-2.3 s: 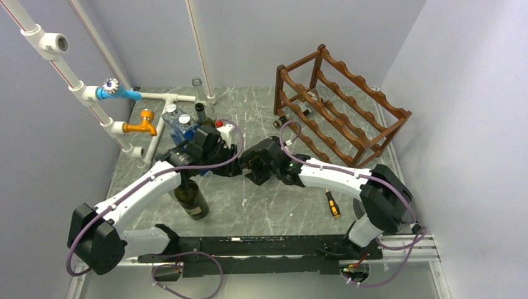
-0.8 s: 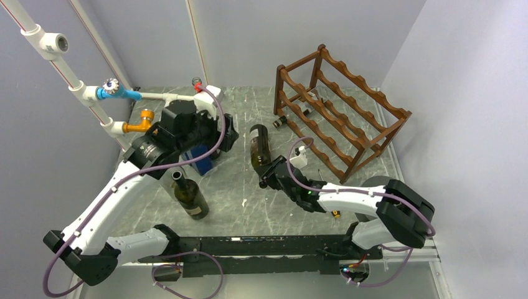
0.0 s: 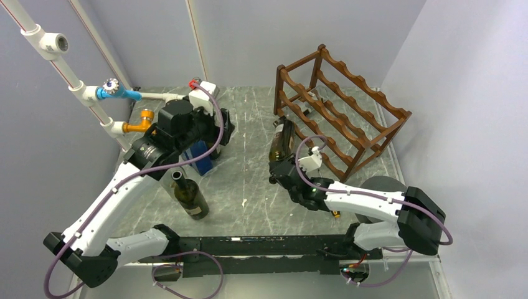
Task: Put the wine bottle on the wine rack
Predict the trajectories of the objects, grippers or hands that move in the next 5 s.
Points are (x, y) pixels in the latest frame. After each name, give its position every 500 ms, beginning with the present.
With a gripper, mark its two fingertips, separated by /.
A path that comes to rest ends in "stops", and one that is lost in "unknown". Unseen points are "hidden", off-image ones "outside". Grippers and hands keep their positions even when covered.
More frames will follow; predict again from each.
dark wine bottle with silver neck: (281, 145) (286, 146) (290, 146) (291, 145) (293, 142) (300, 133) (304, 128) (310, 123) (317, 119) (320, 117) (320, 116)
robot's right gripper: (272, 163)/(276, 167) (275, 163)/(279, 168) (278, 163)/(282, 167) (280, 160)/(285, 164) (282, 154)/(287, 159) (284, 148)/(289, 152) (288, 140)/(293, 144) (288, 132)/(292, 136) (295, 132)/(299, 137) (299, 128)/(303, 132) (299, 127)/(303, 131)

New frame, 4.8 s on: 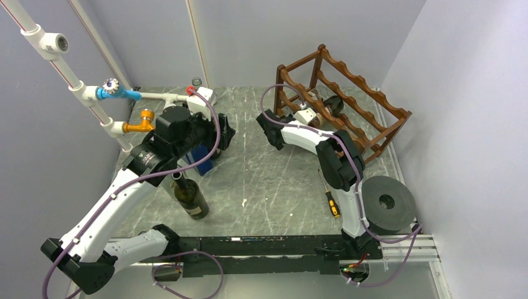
robot's left gripper: (212, 123)/(234, 131) (213, 123)/(234, 131) (213, 123)/(235, 132) (213, 123)/(235, 132) (213, 123)/(235, 132) (210, 122)/(234, 131) (206, 121)/(230, 129) stops
robot's right gripper: (299, 127)/(303, 131) (300, 126)/(304, 130) (302, 127)/(306, 131) (301, 120)/(312, 131) (291, 128)/(305, 138) (273, 137)/(291, 143) (233, 167)/(249, 156) (201, 201)/(207, 179) (192, 212)/(198, 189) (186, 206)/(195, 184) (178, 207)/(187, 184)

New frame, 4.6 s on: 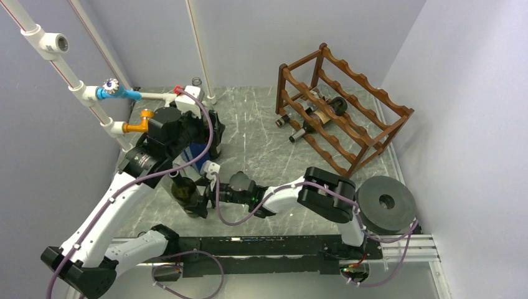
green wine bottle with black neck: (187, 196) (186, 194) (189, 191) (218, 184) (246, 174) (257, 172) stops
robot's left gripper: (200, 120)/(224, 126) (202, 121)/(226, 127) (202, 121)/(225, 127) (208, 122)/(230, 129) (222, 141)/(241, 147) (225, 177)/(240, 180) (230, 186)/(242, 189) (234, 199)/(240, 200) (234, 198)/(238, 198) (234, 196)/(239, 196) (233, 191)/(238, 192)
robot's right gripper: (184, 207)/(193, 185) (176, 205)/(184, 183) (179, 201)/(187, 181) (211, 189)/(218, 169) (244, 179)/(250, 160) (251, 180)/(256, 161) (251, 181)/(255, 163) (250, 182)/(252, 164) (252, 183)/(253, 163) (256, 193)/(260, 169) (257, 194)/(260, 171)

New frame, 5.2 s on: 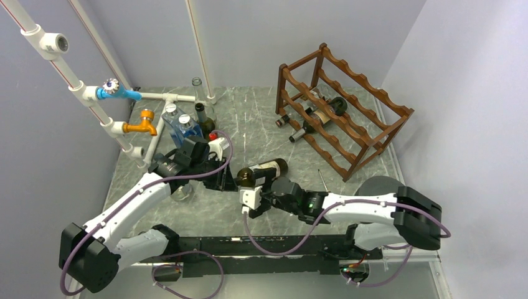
green wine bottle with black neck: (257, 173) (255, 169) (254, 166) (252, 163) (255, 163) (258, 163) (262, 164) (267, 163) (268, 164) (268, 164) (273, 161)
robot's left gripper: (231, 188)/(236, 189) (229, 182)/(234, 182) (228, 182)/(233, 183) (228, 181)/(233, 182) (229, 182)/(234, 183) (227, 184)/(234, 185) (219, 167)/(238, 173) (206, 115)/(230, 124) (199, 113)/(224, 123) (194, 109)/(221, 119) (194, 110)/(221, 119)
robot's right gripper: (251, 195)/(253, 171) (258, 174)/(279, 158) (246, 161)/(268, 170) (236, 160)/(253, 177) (233, 160)/(248, 176) (233, 161)/(247, 175) (248, 165)/(263, 178) (254, 164)/(269, 176) (257, 163)/(273, 174) (257, 166)/(274, 176) (259, 160)/(277, 171)

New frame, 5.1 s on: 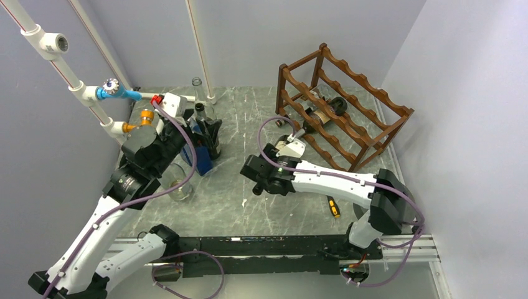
green wine bottle with black neck: (275, 160) (282, 163) (297, 158) (302, 155) (306, 156) (310, 154) (313, 150) (319, 143) (323, 140) stops
robot's left gripper: (194, 110)/(221, 120) (197, 111)/(223, 122) (198, 112)/(224, 123) (199, 112)/(225, 123) (200, 113)/(226, 123) (201, 113)/(227, 124) (202, 113)/(228, 125) (204, 114)/(229, 126) (207, 115)/(232, 127) stops
robot's right gripper: (263, 161)/(281, 172) (273, 164)/(291, 175) (283, 158)/(300, 170) (286, 156)/(302, 168) (290, 157)/(306, 169) (295, 157)/(310, 169) (297, 153)/(313, 163) (303, 146)/(319, 155) (312, 144)/(328, 153) stops

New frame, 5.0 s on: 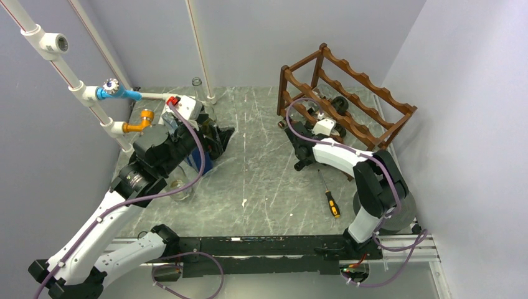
green wine bottle with black neck: (325, 142) (322, 144) (322, 145) (322, 145) (321, 145) (322, 145) (326, 141) (330, 137) (335, 134) (339, 132) (341, 131)
robot's right gripper: (308, 146)/(327, 155) (303, 148)/(324, 156) (302, 151)/(324, 158) (290, 164)/(310, 174) (285, 170)/(300, 180) (287, 173)/(295, 178) (290, 167)/(296, 172) (304, 157)/(309, 162) (306, 155)/(311, 160) (313, 152)/(317, 157) (316, 154)/(320, 158)

